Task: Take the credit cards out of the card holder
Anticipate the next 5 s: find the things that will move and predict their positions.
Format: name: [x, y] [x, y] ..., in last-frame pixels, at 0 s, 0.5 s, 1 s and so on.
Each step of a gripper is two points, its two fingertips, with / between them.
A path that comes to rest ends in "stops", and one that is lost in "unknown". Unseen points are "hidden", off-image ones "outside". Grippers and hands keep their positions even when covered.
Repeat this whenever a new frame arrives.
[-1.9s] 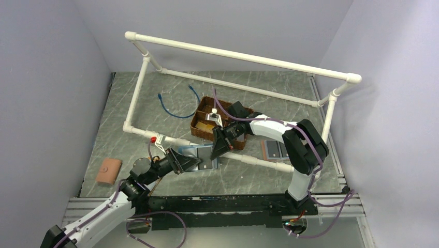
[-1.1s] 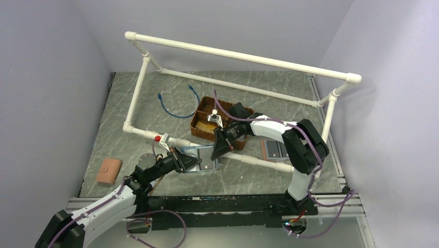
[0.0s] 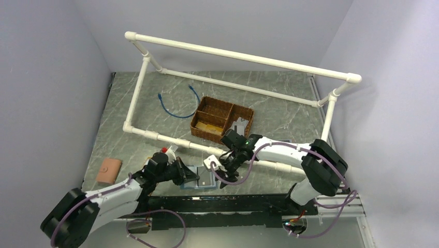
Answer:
blue card holder: [200, 177] [199, 177] [199, 177] [199, 177] [197, 178] [195, 179] [195, 179] [194, 179] [194, 180] stops
left gripper: [200, 177]/[198, 180] [199, 176]/[197, 179] [199, 176]/[197, 179] [198, 176]/[196, 179] [195, 178]/[193, 180] [193, 178]/[191, 180] [192, 178]/[191, 180] [192, 179]/[190, 181] stops
right gripper: [217, 178]/[222, 188] [216, 178]/[221, 186] [215, 179]/[219, 185] [213, 179]/[218, 184] [210, 177]/[214, 182] [208, 177]/[212, 181] stops

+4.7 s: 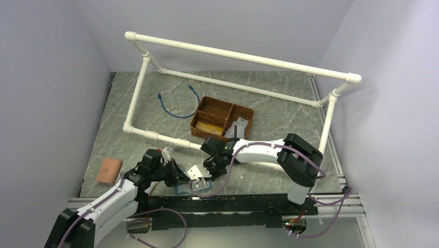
blue card holder: [193, 182] [191, 183] [194, 179] [197, 174] [197, 172] [197, 170] [199, 169] [205, 170] [210, 173] stops
black credit card: [200, 181] [199, 182] [201, 179] [203, 174] [204, 172] [204, 170] [206, 170] [210, 173] [206, 171] [206, 166] [213, 164]
left gripper: [190, 180]/[189, 182] [189, 181]/[187, 183] [192, 178]/[190, 181] [193, 172]/[191, 175] [193, 170]/[192, 173] [195, 169]/[193, 172] [198, 169]/[196, 172] [202, 170]/[200, 173] [201, 170]/[199, 173] [201, 165]/[200, 168] [207, 163]/[205, 166]
right gripper: [206, 177]/[210, 181] [205, 177]/[209, 181] [213, 174]/[220, 183] [209, 173]/[214, 180] [209, 172]/[213, 179] [213, 171]/[224, 173] [219, 172]/[236, 166] [223, 174]/[240, 167] [223, 172]/[239, 167] [222, 168]/[239, 163] [218, 153]/[222, 164]

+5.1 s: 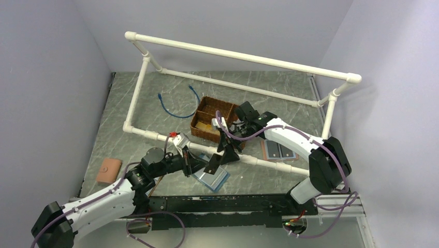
black credit card: [213, 164] [216, 142] [219, 120] [221, 99] [220, 102] [220, 105] [220, 107] [219, 110] [219, 112] stops
left gripper: [208, 163]/[206, 166] [202, 161]/[198, 167] [195, 159]/[190, 168] [190, 157]/[183, 169] [196, 160]/[189, 171] [203, 163]/[196, 174] [209, 166]/[202, 176] [216, 169]/[209, 178] [222, 172]/[215, 180] stops
right gripper: [218, 152]/[220, 164] [221, 134]/[223, 144] [223, 117]/[225, 123] [225, 100]/[226, 104] [226, 106]/[227, 113] [227, 112]/[229, 122] [229, 118]/[231, 131] [230, 124]/[233, 141] [232, 130]/[234, 150] [232, 134]/[235, 155] [231, 136]/[235, 157]

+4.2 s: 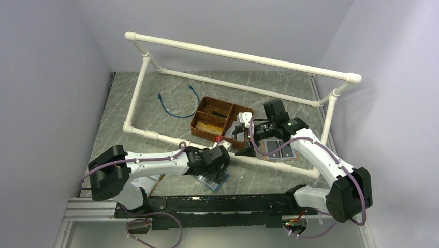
left gripper: [225, 173]/[218, 182] [222, 172]/[216, 180] [220, 170]/[215, 178] [217, 169]/[213, 177] [215, 167]/[211, 175] [212, 165]/[209, 174] [210, 164]/[207, 172] [209, 164]/[206, 172] [208, 166]/[207, 174] [206, 175]/[208, 184] [210, 174]/[206, 180]
right gripper: [233, 133]/[235, 154] [232, 135]/[235, 156] [231, 137]/[234, 158] [230, 139]/[234, 160] [229, 141]/[234, 162] [228, 143]/[233, 164] [227, 145]/[233, 166] [227, 147]/[232, 167] [226, 149]/[232, 169] [221, 159]/[227, 176] [220, 160]/[224, 171]

